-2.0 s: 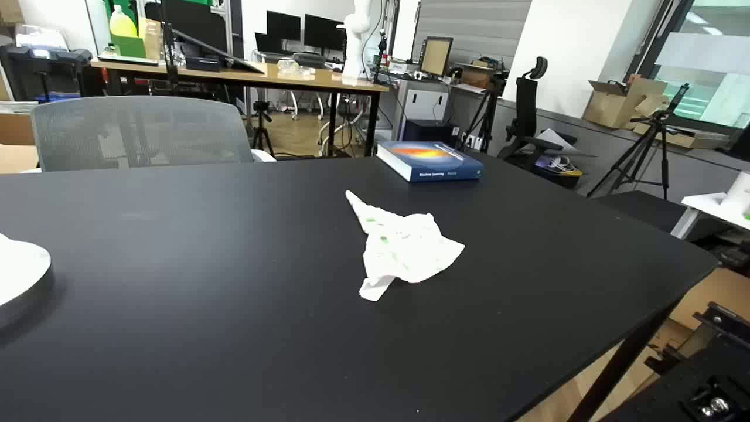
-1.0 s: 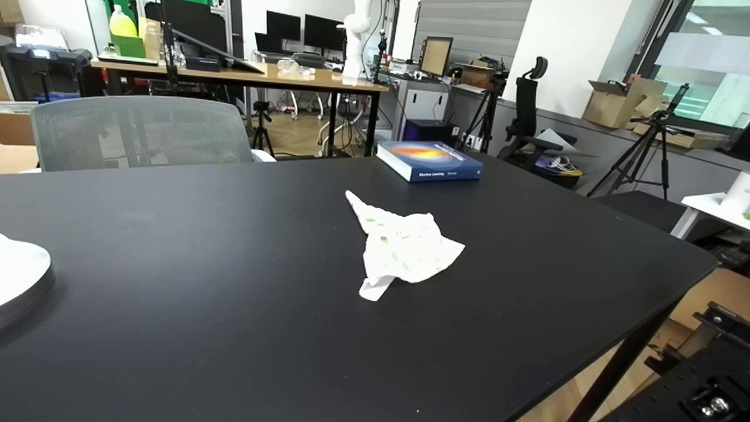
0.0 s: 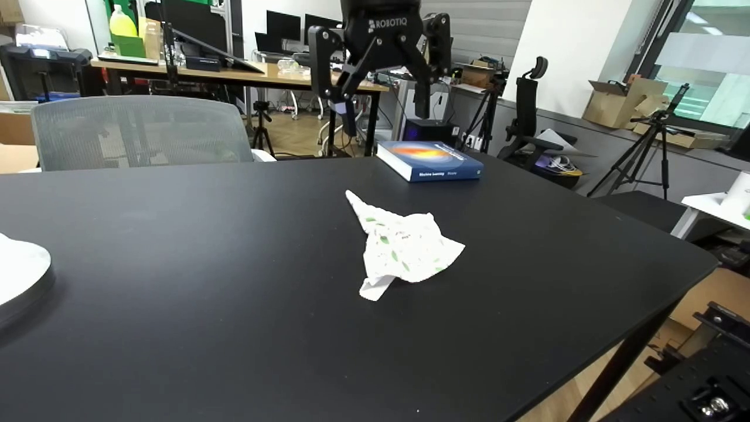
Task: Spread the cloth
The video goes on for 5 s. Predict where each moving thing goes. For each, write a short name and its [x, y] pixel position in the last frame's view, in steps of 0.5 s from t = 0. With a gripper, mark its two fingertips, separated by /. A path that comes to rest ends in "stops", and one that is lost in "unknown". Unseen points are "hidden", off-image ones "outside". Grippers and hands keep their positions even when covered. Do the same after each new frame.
gripper: [417, 116]/[352, 132] [378, 123]/[312, 130] [369, 196]/[315, 217] [377, 197]/[337, 226] [428, 221]/[417, 258] [453, 224]/[446, 259] [481, 237]/[474, 269] [490, 227]/[469, 252] [475, 238]/[437, 250] [448, 237]/[412, 241] [439, 246]/[426, 246]

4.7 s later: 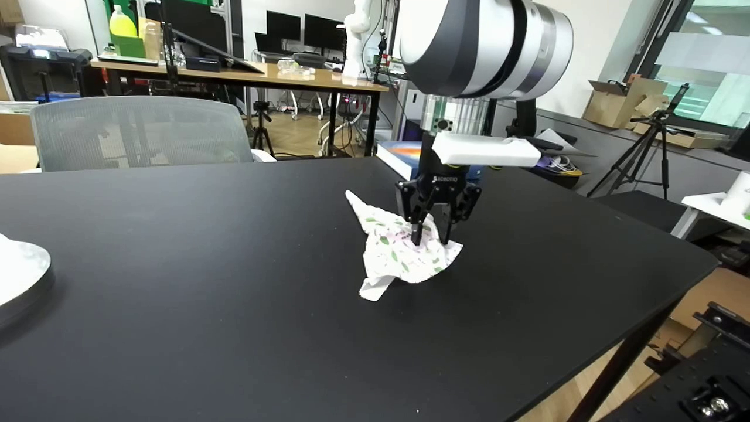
white cloth with green leaf pattern: [403, 245] [414, 250] [425, 256] [436, 245] [419, 201] [369, 144] [386, 169] [420, 217] [441, 236] [458, 241] [473, 246]
gripper: [442, 241]/[416, 242] [439, 249]/[437, 249] [471, 256]/[470, 256] [480, 205]/[479, 205] [427, 117]/[426, 117] [384, 43]/[384, 43] [400, 65]/[400, 65] [456, 173]/[455, 173] [510, 208]/[509, 208] [543, 210]/[543, 210] [531, 215]/[510, 212]

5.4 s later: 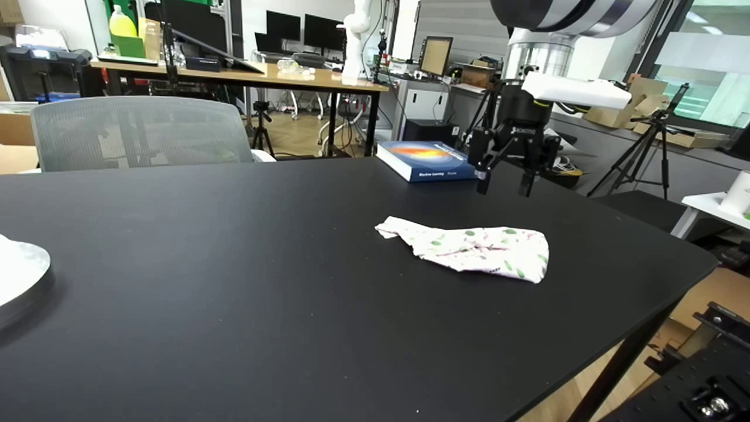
white cloth with green leaf pattern: [473, 249] [473, 249] [473, 249] [473, 249] [473, 249] [478, 247] [484, 244] [490, 241] stops
gripper: [522, 195]/[485, 194] [499, 186]/[456, 187] [488, 217]/[449, 226] [475, 233]/[453, 240] [462, 235]/[461, 236] [457, 224]/[457, 224] [481, 198]/[480, 198] [510, 203]/[509, 203] [516, 209]/[492, 207] [497, 182]/[452, 182] [469, 198]/[422, 202]

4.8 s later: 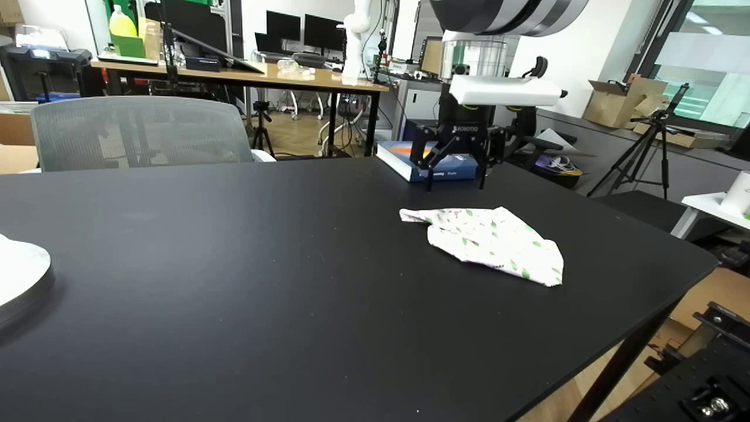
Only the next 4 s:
white cloth with green leaf pattern: [491, 241] [491, 241] [490, 241] [490, 241] [489, 241] [465, 241] [431, 242] [417, 244] [416, 244]
gripper: [475, 188]/[429, 190] [470, 219]/[425, 226] [476, 245]/[436, 254] [470, 258]/[453, 262] [455, 250]/[454, 250] [416, 231]/[415, 232] [371, 234]/[370, 235] [369, 249]/[365, 251] [379, 220]/[355, 231]

